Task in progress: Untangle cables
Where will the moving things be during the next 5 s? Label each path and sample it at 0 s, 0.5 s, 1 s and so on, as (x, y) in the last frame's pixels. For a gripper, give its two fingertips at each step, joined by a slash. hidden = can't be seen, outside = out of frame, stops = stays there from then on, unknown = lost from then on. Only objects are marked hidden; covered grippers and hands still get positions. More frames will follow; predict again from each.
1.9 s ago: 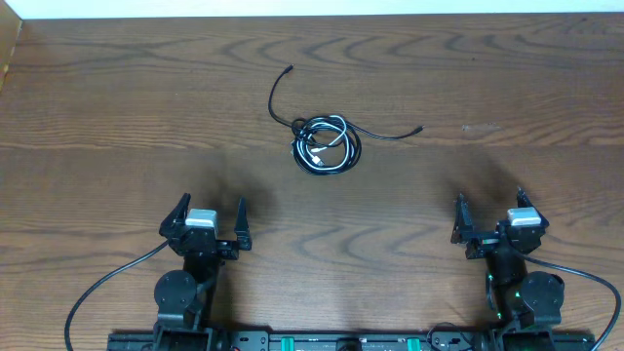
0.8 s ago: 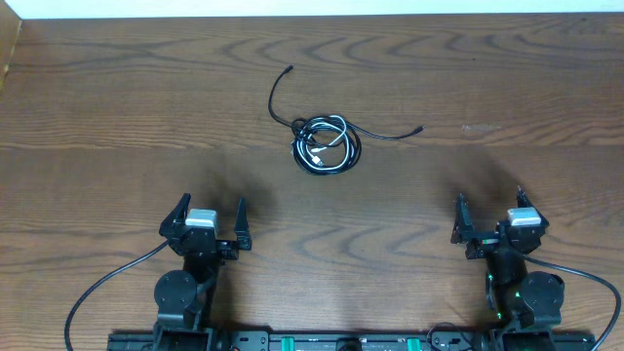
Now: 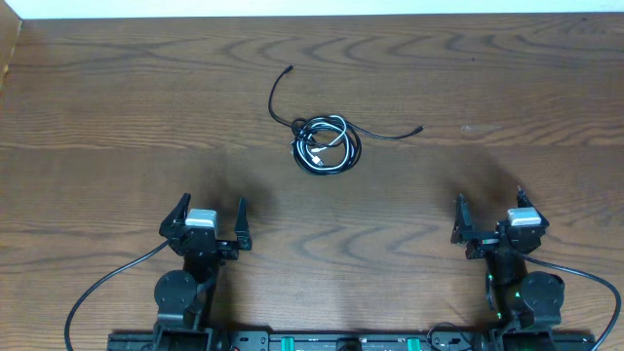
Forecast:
robot's left gripper: (190, 197)/(240, 199) (190, 197)/(240, 199) (190, 197)/(240, 199) (188, 200)/(239, 202) (179, 193)/(237, 199) (220, 169)/(267, 170) (261, 175)/(262, 174) (282, 160)/(313, 150) (311, 167)/(314, 166) (291, 208)/(293, 208) (256, 194)/(273, 193)

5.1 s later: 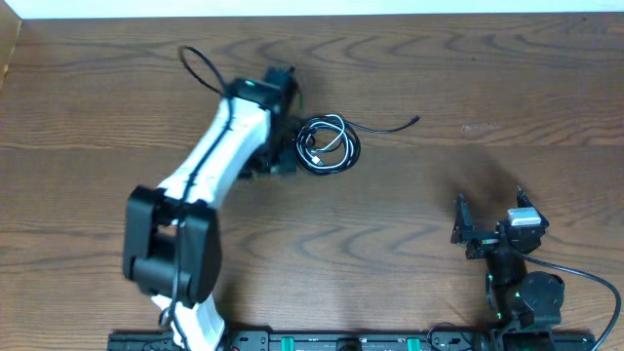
black cable: (329, 138) (329, 138) (356, 166) (369, 188) (353, 196) (329, 199) (320, 198) (319, 200) stops
white cable: (325, 143) (325, 143) (353, 171) (367, 192) (350, 200) (326, 201) (318, 199) (316, 201) stops
robot's left gripper: (248, 173)/(282, 167) (269, 146)/(300, 132) (317, 177)/(319, 177) (330, 209)/(334, 210) (293, 202)/(310, 204) (262, 173)/(284, 177) (282, 175)/(306, 174) (280, 211)/(282, 211) (252, 184)/(273, 192) (269, 170)/(304, 175) (319, 175)/(325, 174)

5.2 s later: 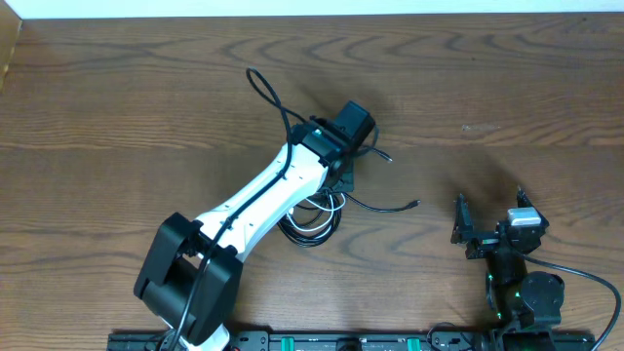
black cable: (317, 204) (317, 204) (316, 203) (318, 199) (323, 195) (328, 193) (331, 196) (335, 196) stops
white cable: (314, 205) (314, 204) (313, 203) (314, 201) (318, 197) (321, 196) (324, 198) (327, 197) (333, 196) (328, 197) (332, 195)
robot's left gripper: (318, 183)/(325, 182) (310, 175)/(321, 174) (304, 170)/(315, 169) (306, 179)/(308, 178) (315, 173)/(317, 173) (324, 164)/(326, 164) (329, 168)/(331, 168) (331, 171)/(333, 171) (333, 166)/(335, 166) (331, 166)/(334, 166) (339, 164)/(342, 165)
robot's right gripper: (459, 198)/(514, 193) (459, 198)/(514, 193) (459, 198)/(514, 193) (459, 198)/(514, 193) (459, 198)/(514, 193) (459, 198)/(514, 193) (459, 198)/(514, 193) (459, 198)/(514, 193) (459, 198)/(514, 193) (459, 198)/(514, 193) (443, 204)/(495, 191)

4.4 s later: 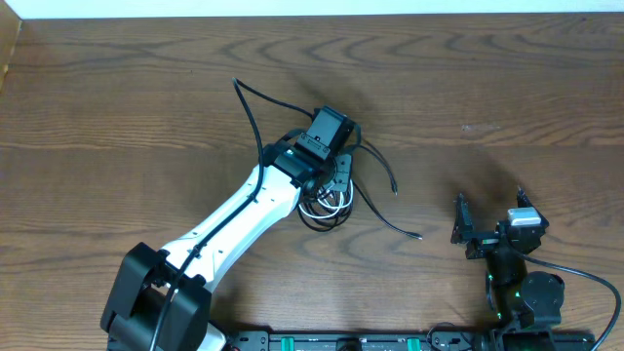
black cable: (335, 194) (338, 194) (340, 193) (342, 192) (344, 188) (352, 168) (339, 168) (316, 169) (311, 170) stops
white cable: (327, 198) (331, 195) (336, 193) (338, 193) (340, 191) (345, 175) (323, 180) (305, 178) stops
robot's left gripper: (330, 168)/(332, 168) (338, 164)/(340, 165) (338, 158)/(350, 160) (340, 161)/(351, 162) (348, 158)/(349, 158) (348, 138)/(350, 138) (343, 156)/(344, 156) (311, 163)/(313, 163) (255, 176)/(261, 173) (262, 182)/(273, 180) (253, 179)/(265, 176)
robot's right gripper: (459, 198)/(514, 193) (446, 203)/(498, 191) (443, 203)/(490, 193) (443, 203)/(489, 194) (443, 203)/(488, 194) (432, 209)/(466, 202) (410, 183)/(436, 180) (403, 195)/(415, 193) (378, 197)/(398, 187) (340, 183)/(363, 164) (299, 195)/(320, 169)

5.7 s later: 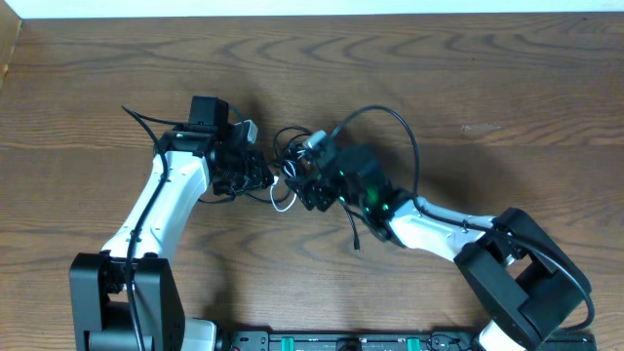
black cable: (311, 170) (310, 167) (306, 165) (300, 167) (296, 171) (296, 171) (296, 172) (299, 167) (306, 159) stops
white cable: (301, 177) (300, 178) (296, 177) (291, 181) (287, 187) (287, 188) (285, 188) (287, 181) (299, 165) (297, 168) (295, 171)
robot's left gripper: (259, 183)/(271, 180) (260, 183)/(271, 180) (260, 179)/(271, 176) (262, 160)/(272, 158) (270, 162)/(280, 160) (272, 166)/(282, 164) (275, 168)/(276, 168) (271, 172)/(272, 171) (269, 183)/(274, 183) (270, 158)/(285, 158) (280, 152)/(295, 152)
robot's right gripper: (287, 180)/(310, 159) (289, 180)/(312, 161) (300, 169)/(300, 169) (290, 178)/(290, 178) (290, 180)/(290, 180) (290, 180)/(290, 180) (290, 180)/(290, 180) (293, 171)/(293, 171) (311, 155)/(311, 155) (304, 162)/(304, 162) (304, 163)/(304, 163)

